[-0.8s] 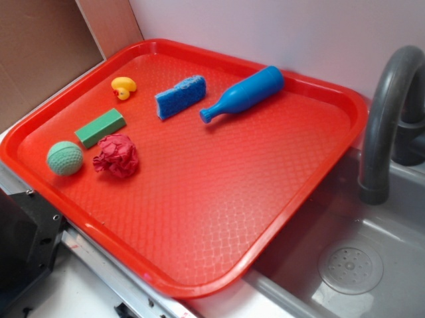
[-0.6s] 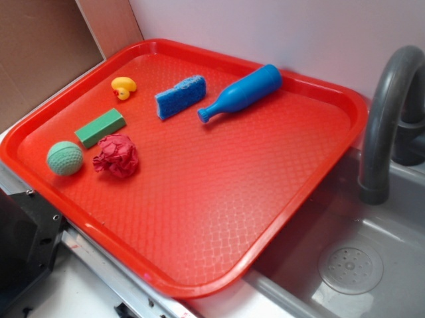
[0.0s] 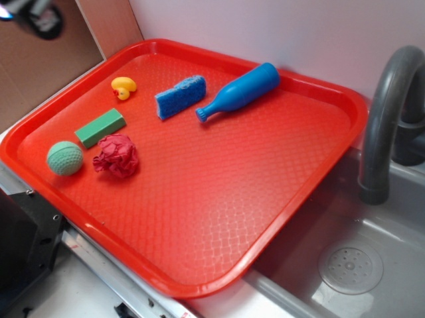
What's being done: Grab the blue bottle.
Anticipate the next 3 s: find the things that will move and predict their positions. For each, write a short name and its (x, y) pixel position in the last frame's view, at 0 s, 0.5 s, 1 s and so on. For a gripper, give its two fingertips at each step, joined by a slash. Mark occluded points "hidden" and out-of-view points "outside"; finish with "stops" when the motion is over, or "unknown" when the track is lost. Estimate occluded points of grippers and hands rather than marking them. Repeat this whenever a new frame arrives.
blue bottle: (240, 91) (240, 91) (240, 91) (244, 92) (243, 94) (211, 64) (114, 19)
robot's right gripper: (23, 16)/(58, 28) (128, 25)/(161, 44) (192, 61)/(223, 80) (230, 88)/(258, 110) (242, 90)/(268, 109) (213, 66)/(241, 86) (123, 26)/(158, 29)

